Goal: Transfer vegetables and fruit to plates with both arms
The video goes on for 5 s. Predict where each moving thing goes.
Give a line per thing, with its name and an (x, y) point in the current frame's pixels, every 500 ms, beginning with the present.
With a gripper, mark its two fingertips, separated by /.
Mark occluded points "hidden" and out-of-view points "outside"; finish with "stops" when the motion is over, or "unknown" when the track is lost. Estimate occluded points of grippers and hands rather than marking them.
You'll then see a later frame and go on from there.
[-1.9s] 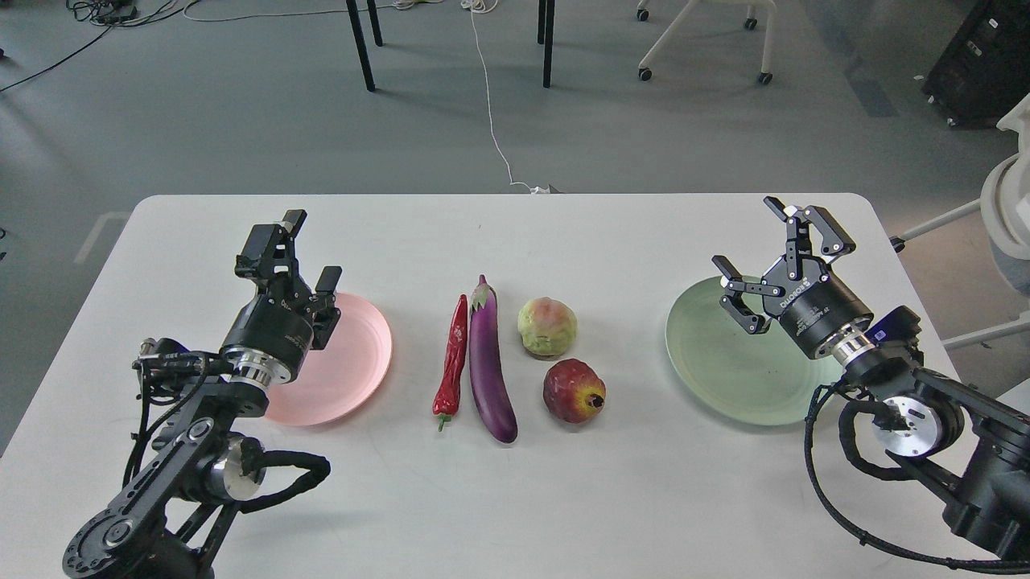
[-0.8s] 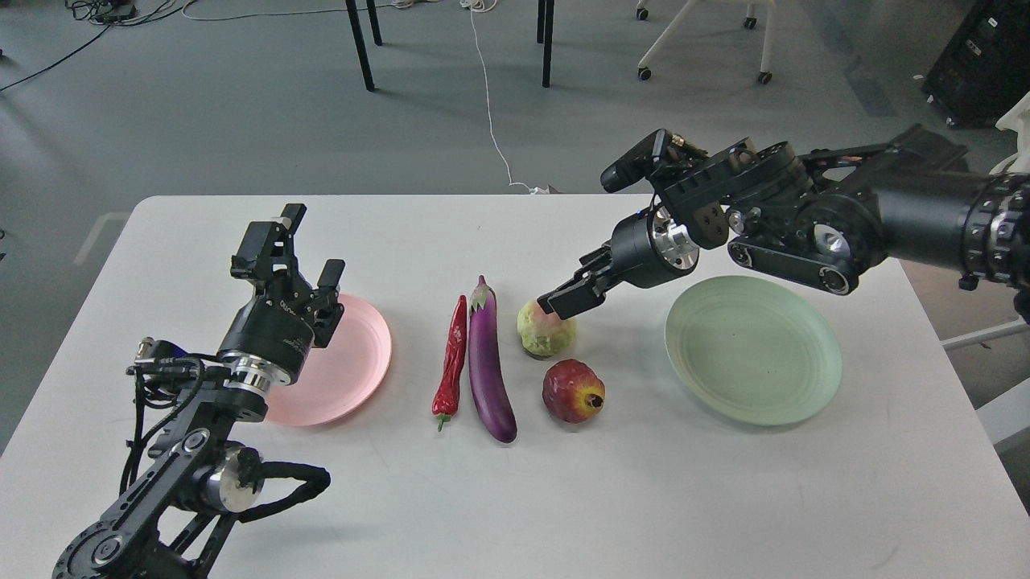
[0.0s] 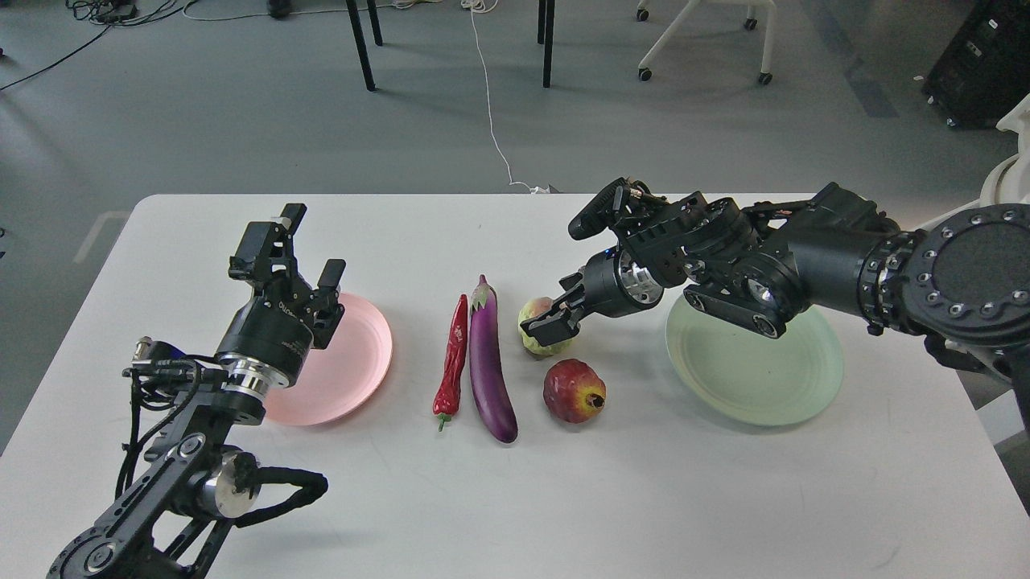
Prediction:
green-pink peach: (547, 328) (546, 328) (556, 297) (706, 280) (758, 300) (769, 312) (771, 314) hidden (771, 314) stops
red pomegranate: (573, 391) (573, 391) (573, 391) (573, 391) (573, 391) (573, 391) (573, 391) (571, 393) (633, 336) (733, 329) (775, 358)
robot's right gripper: (528, 331)/(564, 292) (530, 347)/(562, 314) (533, 332)/(550, 314) (694, 265)/(713, 248) (750, 316)/(785, 290) (693, 300)/(732, 265) (570, 387)/(598, 340) (555, 410)/(577, 367) (575, 359)/(589, 335) (732, 334)/(750, 310) (748, 367)/(780, 330)

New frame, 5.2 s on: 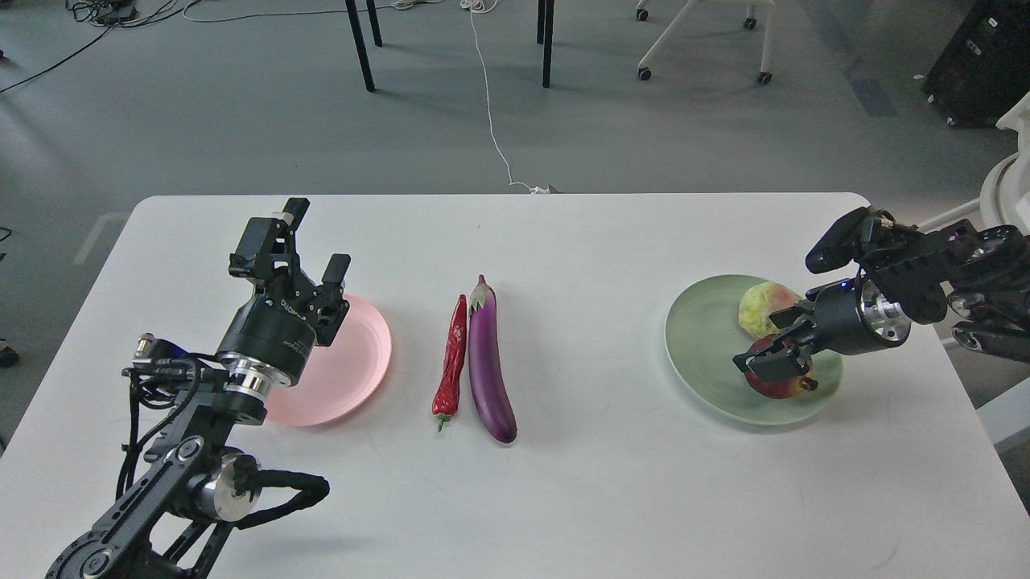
purple eggplant: (489, 362) (489, 362) (489, 362) (489, 362) (489, 361) (485, 358) (491, 358) (510, 360) (414, 327) (320, 305) (294, 345)
robot's left gripper: (308, 202)/(351, 254) (307, 205)/(348, 257) (396, 238)/(394, 279) (504, 312)/(449, 293) (518, 358)/(458, 342) (530, 373)/(471, 361) (525, 375)/(473, 365) (514, 376)/(498, 374) (525, 313)/(509, 312) (317, 322)/(300, 319) (297, 360)/(275, 356)
robot's right gripper: (743, 368)/(777, 328) (659, 207)/(687, 233) (814, 167)/(768, 224) (820, 178)/(775, 233) (821, 191)/(777, 246) (816, 192)/(772, 247) (816, 198)/(772, 252) stops

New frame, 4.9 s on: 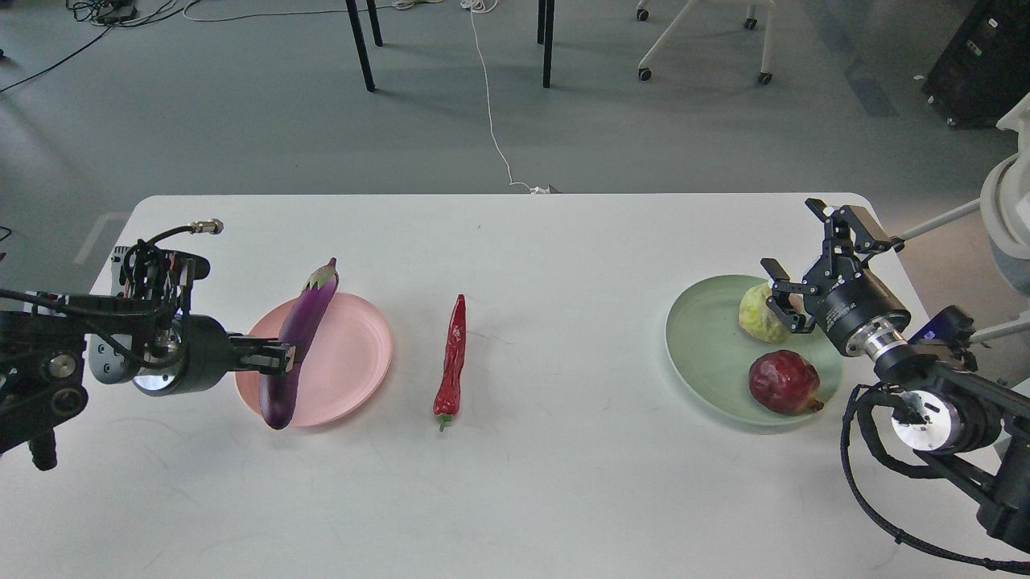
red chili pepper: (452, 363) (452, 363) (452, 363) (452, 363) (452, 363) (452, 363) (453, 360) (443, 349) (356, 336) (338, 354) (332, 360)
robot's left gripper: (300, 357)/(280, 354) (304, 359)/(243, 351) (392, 272)/(334, 263) (479, 330)/(424, 309) (472, 365)/(419, 344) (465, 378)/(417, 360) (452, 381)/(440, 377) (466, 356)/(457, 353) (363, 360)/(333, 353) (380, 300)/(323, 301) (343, 140)/(356, 203)
robot's right gripper: (810, 202)/(767, 256) (809, 204)/(767, 258) (815, 200)/(771, 255) (820, 208)/(777, 262) (815, 212)/(772, 266) (816, 212)/(774, 266) (814, 214)/(771, 268) (813, 216)/(770, 270) (811, 217)/(769, 270) (815, 195)/(771, 250) (755, 175)/(712, 230)

